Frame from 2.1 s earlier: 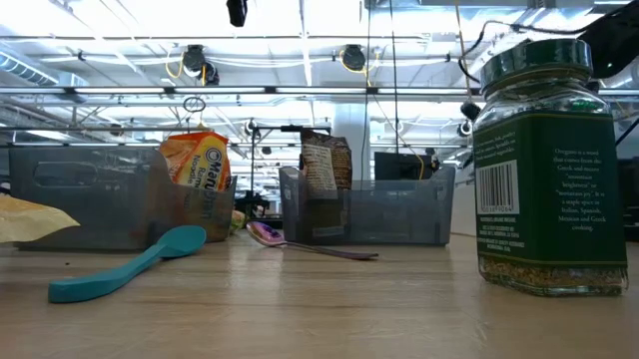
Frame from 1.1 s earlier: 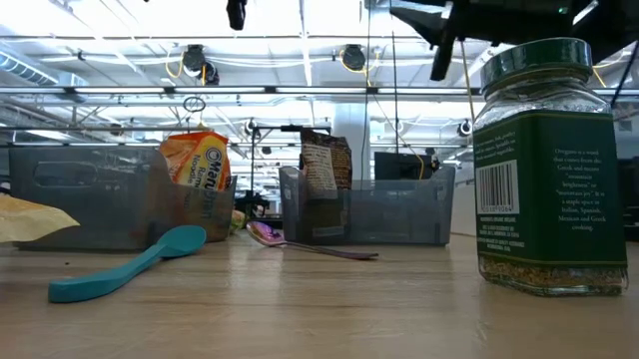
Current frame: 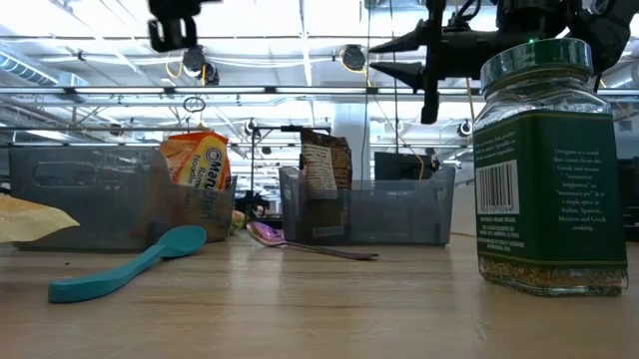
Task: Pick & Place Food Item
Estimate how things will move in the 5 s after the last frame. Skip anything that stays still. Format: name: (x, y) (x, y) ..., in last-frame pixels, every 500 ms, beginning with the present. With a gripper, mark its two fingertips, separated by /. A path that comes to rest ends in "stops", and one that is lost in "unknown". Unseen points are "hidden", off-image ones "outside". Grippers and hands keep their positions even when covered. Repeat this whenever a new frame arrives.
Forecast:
robot's left gripper: (220, 4)/outside outside outside outside outside outside outside outside outside outside outside
robot's right gripper: (369, 53)/(369, 64) (366, 54)/(366, 66) (373, 31)/(371, 46) outside outside outside/(386, 0) outside/(378, 16) stops

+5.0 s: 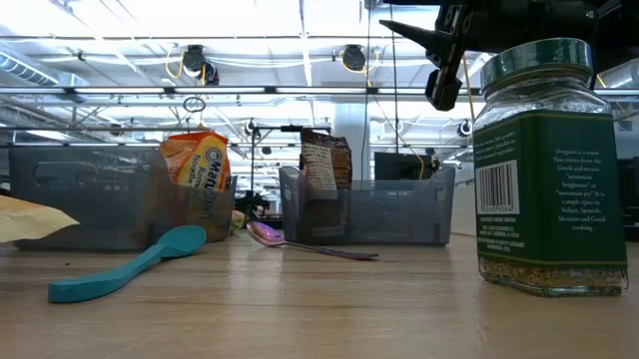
yellow ramen packet: (18, 218) (17, 217) (4, 239) (12, 237) (55, 42) (153, 21) (252, 0) (267, 2) (287, 2) (326, 0) (326, 0)
robot's right gripper: (381, 1)/(378, 18) (381, 1)/(378, 18) (381, 1)/(378, 18) (381, 8)/(378, 24) (383, 1)/(380, 18) outside outside outside outside outside outside

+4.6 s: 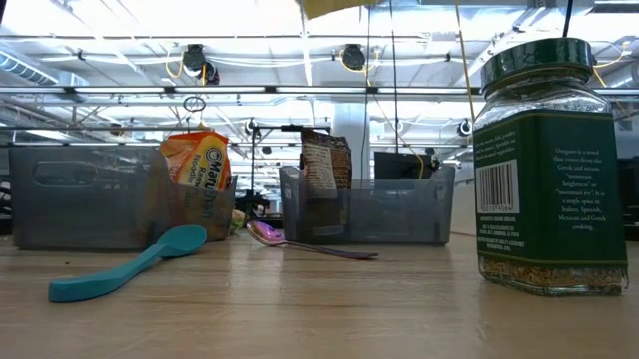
yellow ramen packet: (334, 0) (324, 0) (316, 1) (313, 1) (310, 1) (310, 2) (313, 1) stops

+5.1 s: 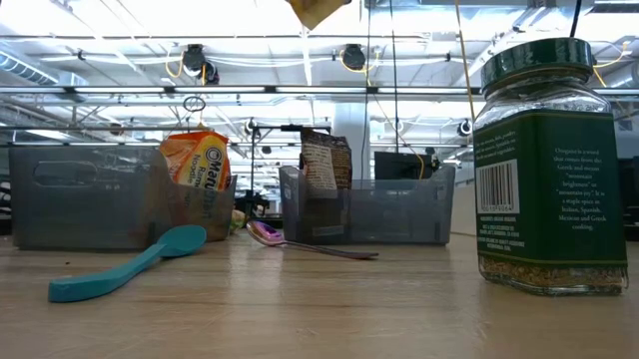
yellow ramen packet: (316, 2) (222, 18) (210, 30) (239, 29) (268, 29) (298, 28) (265, 27) (233, 26) (216, 22) (266, 10) (275, 8)

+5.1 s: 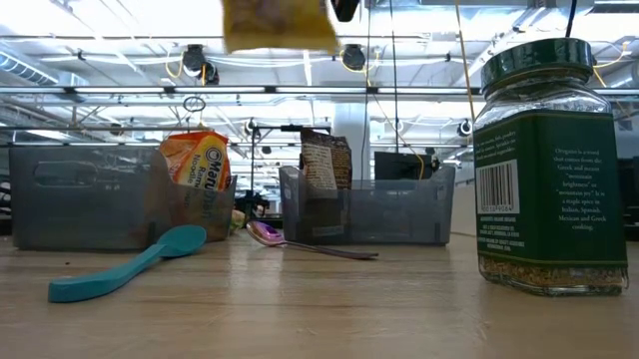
yellow ramen packet: (277, 8) (285, 5) (294, 9) (298, 12) (295, 12) (295, 12) (271, 24) (211, 49) (165, 84) (151, 126) (158, 154)
robot's left gripper: outside outside outside outside outside outside outside (192, 6)/(192, 5) (152, 45)/(152, 45) (144, 82)/(144, 82) (151, 112)/(151, 112)
robot's right gripper: outside outside outside outside outside outside outside outside outside outside/(294, 13) (295, 2)/(299, 34)

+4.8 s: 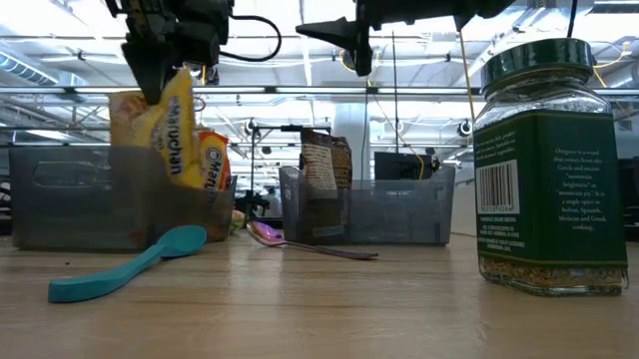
yellow ramen packet: (156, 146) (162, 166) (168, 172) (174, 178) stops
robot's left gripper: (148, 102)/(148, 102) (152, 126)/(152, 126) (169, 132)/(169, 132) (173, 146)/(173, 145) (178, 146)/(177, 144) (189, 132)/(189, 130) (172, 140)/(172, 125) (180, 94)/(180, 75) outside outside outside
robot's right gripper: outside/(297, 28) (296, 2)/(299, 33) (296, 1)/(299, 33) outside/(299, 31) outside/(299, 32) outside/(299, 32) outside/(299, 32) (296, 2)/(299, 34) (296, 8)/(300, 40) (300, 27)/(310, 54) (301, 28)/(312, 54)

